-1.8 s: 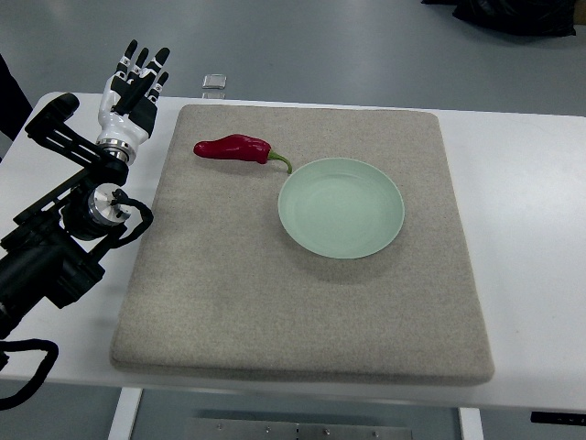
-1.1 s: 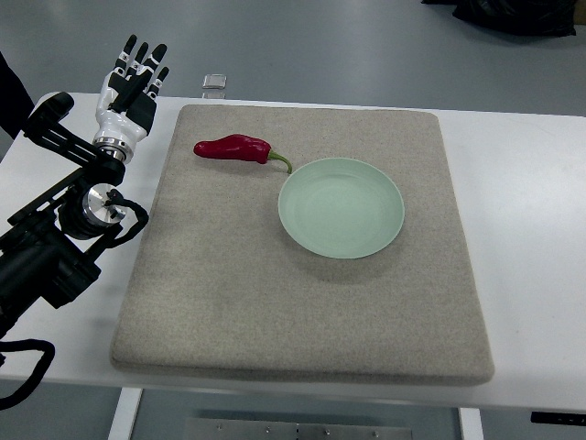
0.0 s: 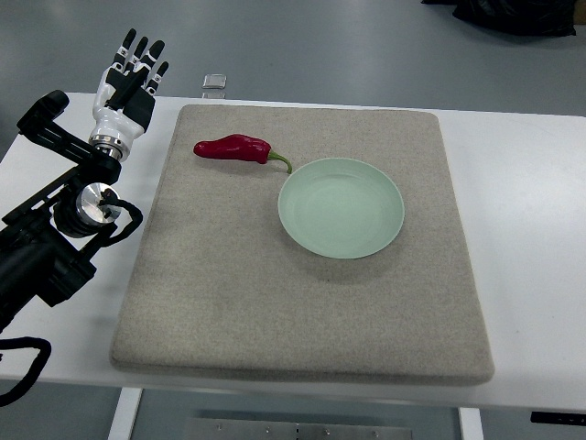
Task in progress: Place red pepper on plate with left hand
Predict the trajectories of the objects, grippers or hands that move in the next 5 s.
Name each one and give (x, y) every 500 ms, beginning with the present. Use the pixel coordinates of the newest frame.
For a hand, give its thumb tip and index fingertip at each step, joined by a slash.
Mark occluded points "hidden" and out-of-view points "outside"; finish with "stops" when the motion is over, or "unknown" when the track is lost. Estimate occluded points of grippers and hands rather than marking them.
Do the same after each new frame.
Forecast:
black and white robot hand: (161, 42)/(133, 30) (164, 36)/(134, 21) (217, 51)/(180, 3) (246, 73)/(221, 1) (256, 110)/(250, 31) (254, 131)/(259, 60) (248, 147)/(262, 87) (240, 155)/(258, 108) (239, 155)/(254, 122) (240, 157)/(255, 127) (240, 159)/(256, 131)

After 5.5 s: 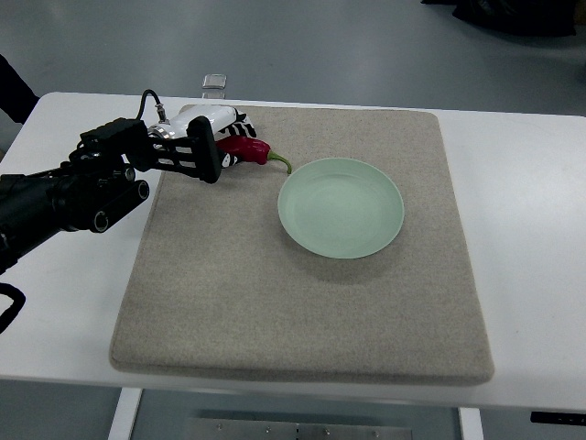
red pepper: (240, 149) (244, 150) (254, 145) (289, 137) (339, 157) (349, 181) (346, 199) (343, 202) stops
black and white robot hand: (241, 159)/(255, 136) (245, 160)/(257, 137) (254, 155)/(266, 131) (285, 147)/(300, 122) (334, 166)/(352, 142) (344, 189)/(363, 167) (341, 206)/(362, 187) (339, 209)/(362, 186) (336, 208)/(369, 167) (326, 159)/(338, 94) (301, 100)/(278, 32)

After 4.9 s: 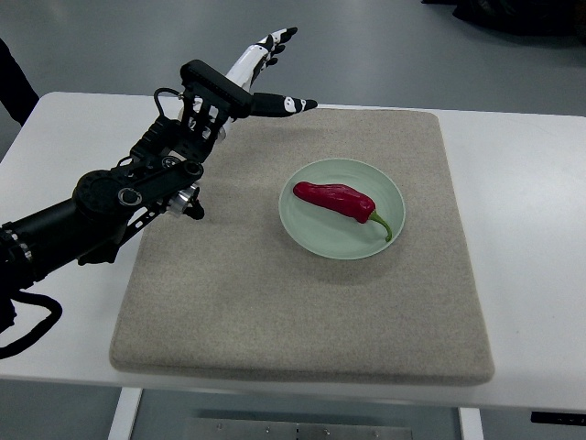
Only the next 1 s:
black and white robot hand: (316, 104)/(296, 29) (255, 85)/(225, 39) (194, 65)/(154, 48)

